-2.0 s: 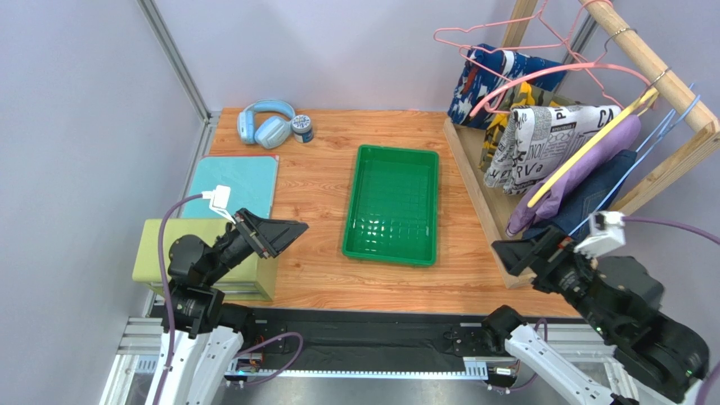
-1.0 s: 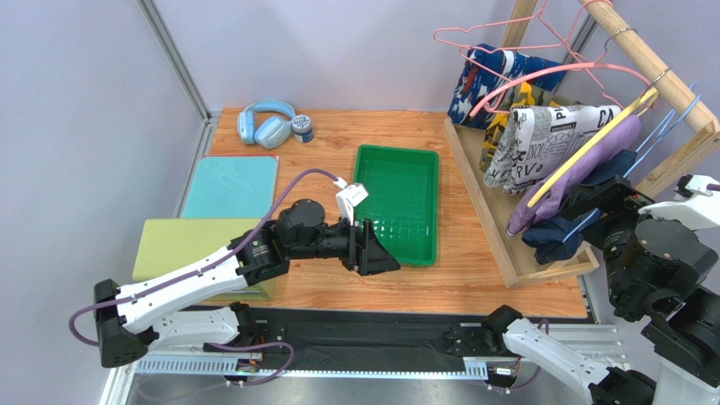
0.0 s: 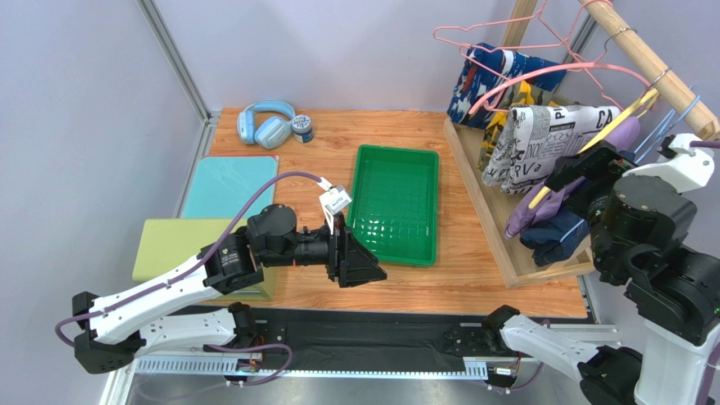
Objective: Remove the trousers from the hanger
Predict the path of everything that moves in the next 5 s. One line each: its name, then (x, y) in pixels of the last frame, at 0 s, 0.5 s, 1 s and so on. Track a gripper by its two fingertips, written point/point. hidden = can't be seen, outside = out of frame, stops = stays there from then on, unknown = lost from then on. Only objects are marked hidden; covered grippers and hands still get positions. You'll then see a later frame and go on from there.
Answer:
purple trousers: (571, 177) (571, 177) (571, 177) (569, 177) (571, 174) (565, 175) (554, 194) (557, 193) (545, 181) (520, 215) (479, 249)
yellow hanger: (593, 149) (593, 147) (593, 147) (590, 145) (590, 138) (586, 139) (580, 158) (578, 157) (564, 151) (535, 189) (496, 219)
newspaper-print trousers: (544, 146) (544, 146) (547, 146) (547, 146) (545, 147) (538, 143) (532, 138) (530, 137) (541, 142) (545, 145) (547, 146)
left gripper: (387, 276)/(385, 278) (388, 277)/(386, 280) (386, 279)/(384, 281) (381, 281)/(378, 283) (360, 274)/(358, 276) (359, 276)/(356, 280) (350, 276)/(348, 279) (357, 277)/(355, 279) (359, 279)/(357, 281) (362, 280)/(360, 282) (362, 266)/(365, 276)
right gripper: (559, 160)/(546, 185) (540, 120)/(514, 160) (554, 146)/(542, 160) (556, 148)/(553, 162) (559, 138)/(560, 146) (553, 134)/(555, 140) (541, 161)/(543, 167) (534, 170)/(536, 175) (522, 170)/(524, 174) (500, 213)/(503, 218) (475, 240)/(477, 245)

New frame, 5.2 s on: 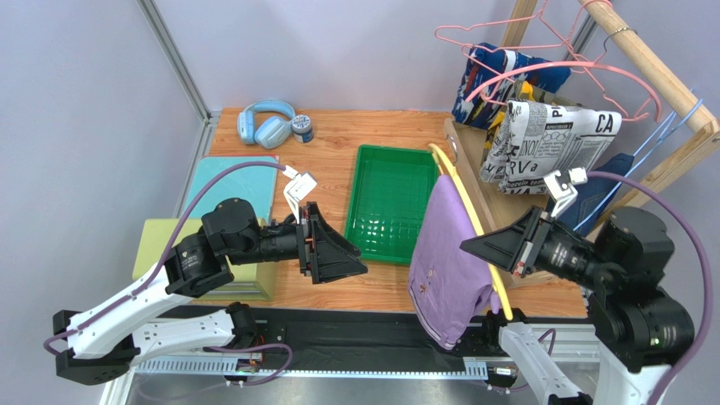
purple trousers: (451, 263) (431, 249) (392, 241) (367, 232) (353, 226) (351, 230) (322, 206) (304, 222) (301, 229) (310, 230) (309, 228)
yellow hanger: (471, 228) (432, 216) (383, 213) (361, 206) (353, 201) (344, 208) (325, 195) (300, 199) (292, 209) (293, 218) (291, 223)
left gripper: (360, 252)/(368, 270) (380, 226)/(383, 236) (364, 204)/(362, 208) (336, 201)/(334, 205) (336, 198)/(334, 202) (356, 194)/(353, 197) (354, 194)/(352, 197) (331, 194)/(328, 197) (314, 198)/(312, 202) (314, 210)/(311, 214) (310, 216)/(308, 220)
right gripper: (460, 244)/(462, 249) (421, 229)/(422, 234) (371, 232)/(372, 236) (349, 229)/(350, 233) (343, 228)/(344, 232) (335, 239)/(337, 244) (335, 248)/(336, 253) (404, 217)/(385, 250) (351, 242)/(341, 285) (336, 241)/(328, 287) (329, 243)/(325, 288)

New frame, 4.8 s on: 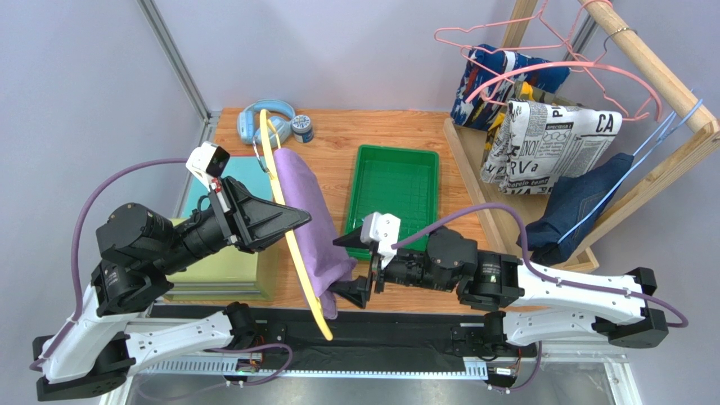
purple trousers: (313, 228) (304, 228) (314, 238) (295, 247) (300, 231) (286, 234) (277, 241) (281, 233) stops
yellow hanger: (292, 223) (289, 223) (283, 236) (297, 231) (285, 224) (262, 229) (256, 231) (256, 227) stops
left gripper: (312, 216)/(309, 219) (308, 217)/(306, 220) (303, 240)/(302, 245) (318, 220)/(316, 223) (305, 216)/(303, 220) (277, 222)/(275, 226) (272, 225)/(270, 228) (274, 221)/(272, 224) stops
right gripper: (333, 242)/(327, 288) (322, 245)/(322, 287) (328, 242)/(328, 288) (312, 250)/(312, 295) (306, 244)/(309, 282) (306, 248)/(308, 281) (311, 262)/(302, 305) (312, 263)/(297, 309) (315, 266)/(301, 311) (313, 259)/(302, 298) (306, 247)/(299, 292)

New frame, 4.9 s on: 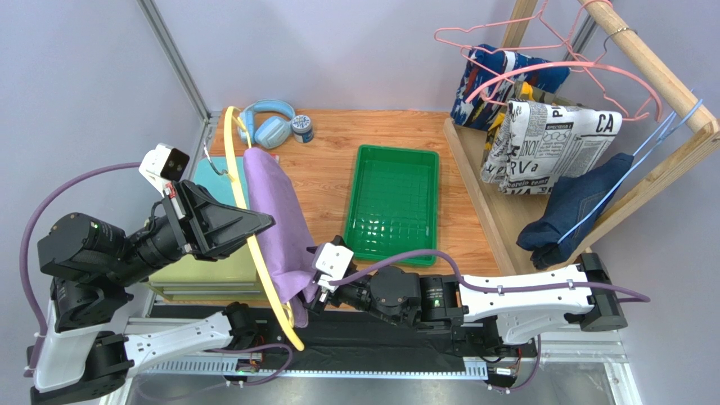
purple trousers: (280, 231) (283, 228) (281, 231) (279, 231) (278, 220) (275, 221) (277, 227) (271, 225) (253, 225) (298, 249) (331, 307)
yellow hanger: (259, 226) (267, 225) (261, 227) (245, 228) (233, 218) (224, 218) (218, 222) (216, 218) (215, 207) (285, 225) (328, 277)
left gripper: (276, 219)/(273, 223) (285, 219)/(282, 223) (278, 222)/(276, 225) (258, 232)/(256, 235) (245, 236)/(242, 239) (234, 239)/(231, 243) (223, 241)/(221, 245) (227, 237)/(225, 242) (239, 231)/(238, 235) (304, 257)/(302, 260) (340, 307)/(336, 310)
right gripper: (307, 247)/(299, 292) (296, 242)/(296, 284) (296, 242)/(295, 261) (299, 233)/(297, 245) (303, 219)/(300, 229) (302, 218)/(300, 228) (305, 225)/(303, 235) (309, 245)/(304, 260) (333, 253)/(322, 287) (385, 201)/(362, 241) (400, 200)/(388, 250)

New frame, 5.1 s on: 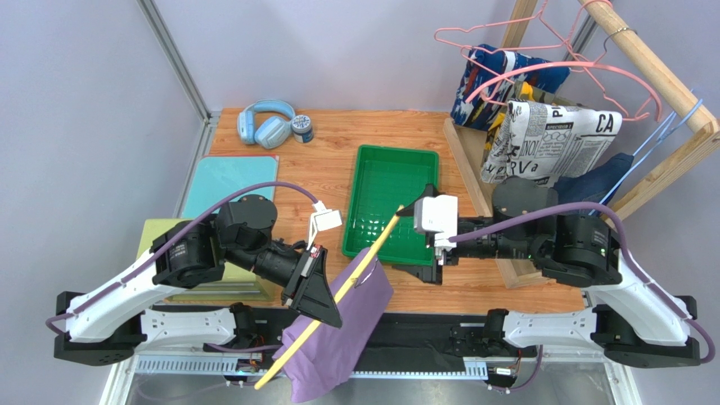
purple trousers: (335, 328) (339, 339) (339, 349) (351, 297) (362, 244) (349, 247) (333, 250) (307, 260) (291, 265) (283, 264) (282, 266)
yellow hanger: (332, 296) (324, 322) (354, 317) (384, 265) (396, 224) (380, 218) (355, 233) (316, 258) (293, 270) (286, 271) (282, 271)
green tray: (391, 205) (391, 205) (391, 205) (393, 202) (398, 194) (401, 188) stops
left gripper: (342, 324)/(339, 327) (342, 335)/(339, 339) (306, 301)/(306, 308) (299, 221)/(300, 231) (365, 192)/(361, 201) (380, 171)/(375, 183) (365, 189)/(362, 194) (323, 213)/(321, 218) (295, 222)/(293, 226) (283, 219)/(281, 224) (280, 220)/(278, 224)
right gripper: (397, 211)/(394, 267) (370, 258)/(379, 300) (386, 293)/(389, 302) (402, 261)/(403, 266) (402, 223)/(404, 227) (392, 220)/(394, 225) (404, 225)/(399, 243) (394, 243)/(385, 282) (349, 270)/(347, 312) (322, 282)/(326, 321) (313, 280)/(319, 318)

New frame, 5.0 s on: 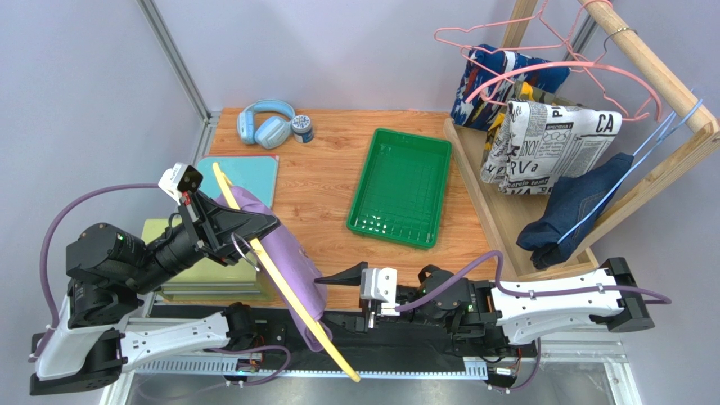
purple trousers: (282, 266) (277, 268) (278, 287) (303, 263) (344, 201) (417, 159) (441, 177) (420, 194) (394, 190) (384, 186) (382, 187)
yellow hanger: (282, 271) (278, 271) (253, 283) (243, 293) (256, 296) (243, 291) (233, 285) (231, 286) (234, 289) (249, 291) (273, 294)
left gripper: (280, 220)/(278, 224) (278, 220)/(276, 224) (248, 241)/(245, 245) (243, 259)/(240, 263) (267, 266)/(265, 270) (258, 266)/(256, 271) (248, 267)/(246, 271) (247, 272)/(245, 275) (250, 275)/(248, 278) (269, 284)/(267, 288) (298, 298)/(297, 303)
right gripper: (314, 280)/(319, 318) (299, 285)/(308, 312) (314, 284)/(317, 296) (345, 242)/(347, 252) (383, 171)/(382, 179) (432, 131)/(431, 139) (448, 137)/(447, 144) (404, 153)/(405, 160) (362, 160)/(366, 166) (353, 164)/(378, 166) (363, 160)/(379, 202)

